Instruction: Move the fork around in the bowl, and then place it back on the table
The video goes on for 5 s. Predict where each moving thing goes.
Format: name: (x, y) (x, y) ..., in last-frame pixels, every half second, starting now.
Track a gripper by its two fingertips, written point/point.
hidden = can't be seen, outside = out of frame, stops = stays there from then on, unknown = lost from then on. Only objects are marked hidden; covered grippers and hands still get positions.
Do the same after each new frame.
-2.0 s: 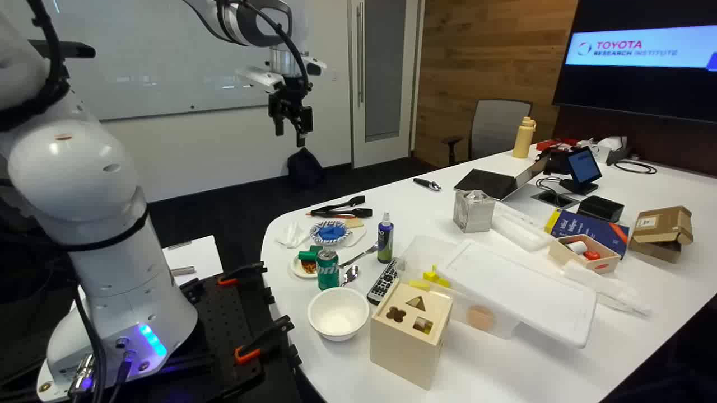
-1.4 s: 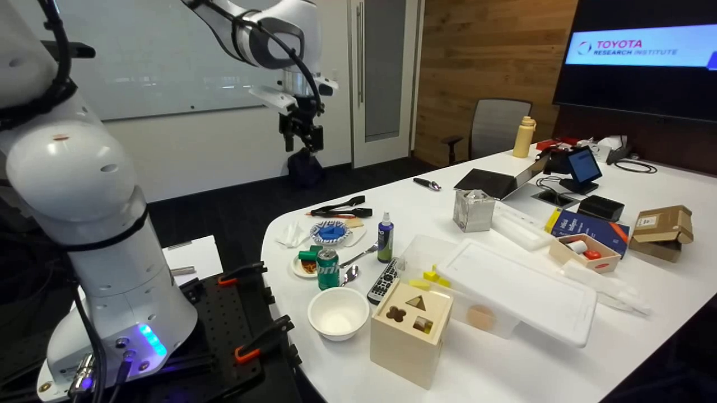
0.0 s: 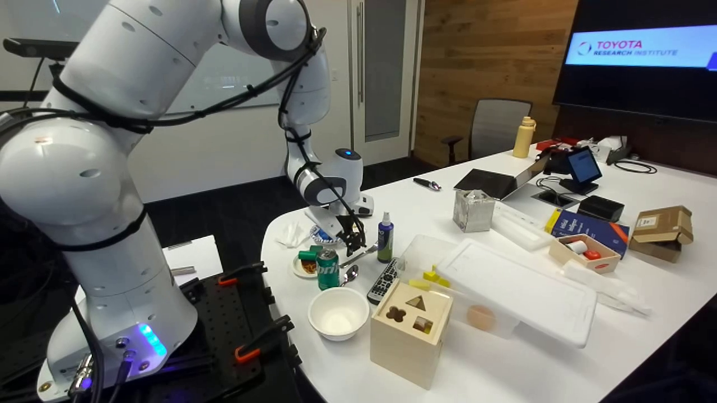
metal fork: (357, 257) (357, 257) (357, 257) (355, 253) (353, 248) (342, 231) (324, 204) (313, 215) (308, 250) (312, 282) (317, 291)
gripper: (350, 254)/(332, 240) (360, 256)/(343, 244) (360, 259)/(349, 251) (357, 258)/(354, 257) (356, 256)/(354, 255) (346, 233)/(344, 231) (325, 205)/(324, 204) (315, 207)/(315, 206) (304, 254)/(305, 251) (305, 282)/(306, 279) (311, 294)/(312, 291)

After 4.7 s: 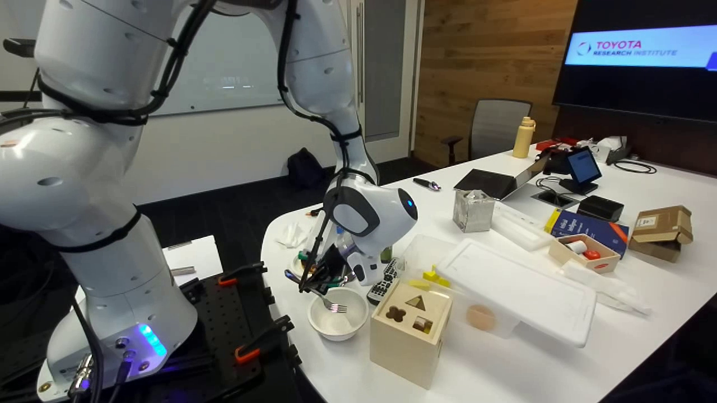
metal fork: (316, 293) (319, 288) (322, 283) (322, 283) (322, 292) (331, 299) (329, 282) (325, 284) (326, 290) (328, 297) (327, 296)
gripper: (306, 291)/(307, 287) (321, 294)/(322, 291) (321, 283)/(322, 280) (314, 277)/(316, 273) (309, 287)/(311, 284) (320, 295)/(322, 292) (321, 279)/(323, 276) (316, 271)/(318, 268) (313, 282)/(316, 279) (321, 297)/(323, 293) (325, 282)/(327, 278)

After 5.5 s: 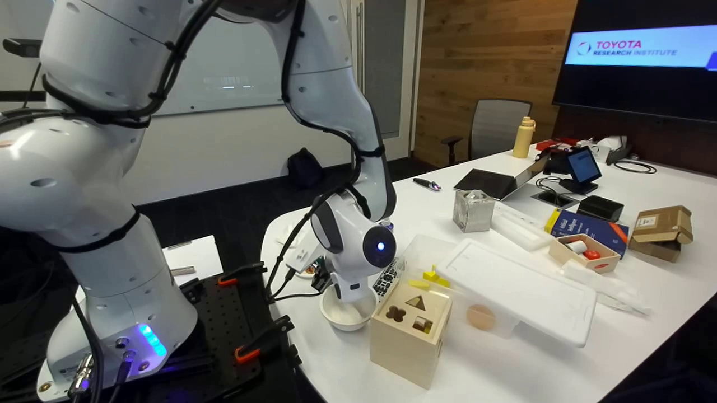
metal fork: (324, 289) (320, 302) (317, 300) (315, 274) (310, 241) (317, 233) (331, 239) (337, 238) (342, 237) (342, 236) (342, 244)
green soda can: (328, 271) hidden hidden (327, 272) (328, 265) (336, 260) (346, 258) (347, 256) (347, 255) (349, 251) (356, 255)
gripper: (318, 274)/(320, 271) (310, 289)/(313, 286) (319, 305)/(321, 301) (314, 276)/(315, 272) (300, 239)/(301, 236) (312, 230)/(311, 228) (329, 244)/(328, 242) (335, 241)/(333, 238) (340, 238)/(338, 236) (335, 234)/(333, 232) (337, 243)/(335, 241)

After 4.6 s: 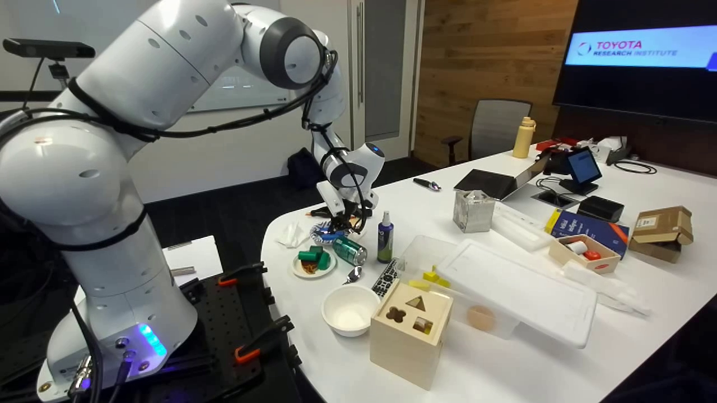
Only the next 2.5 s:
metal fork: (342, 236) (342, 246) (341, 250) stops
gripper: (333, 234)/(332, 232) (339, 246)/(337, 243) (343, 251)/(342, 249) (346, 254)/(340, 241) (336, 234)/(327, 217) (328, 210)/(320, 195)

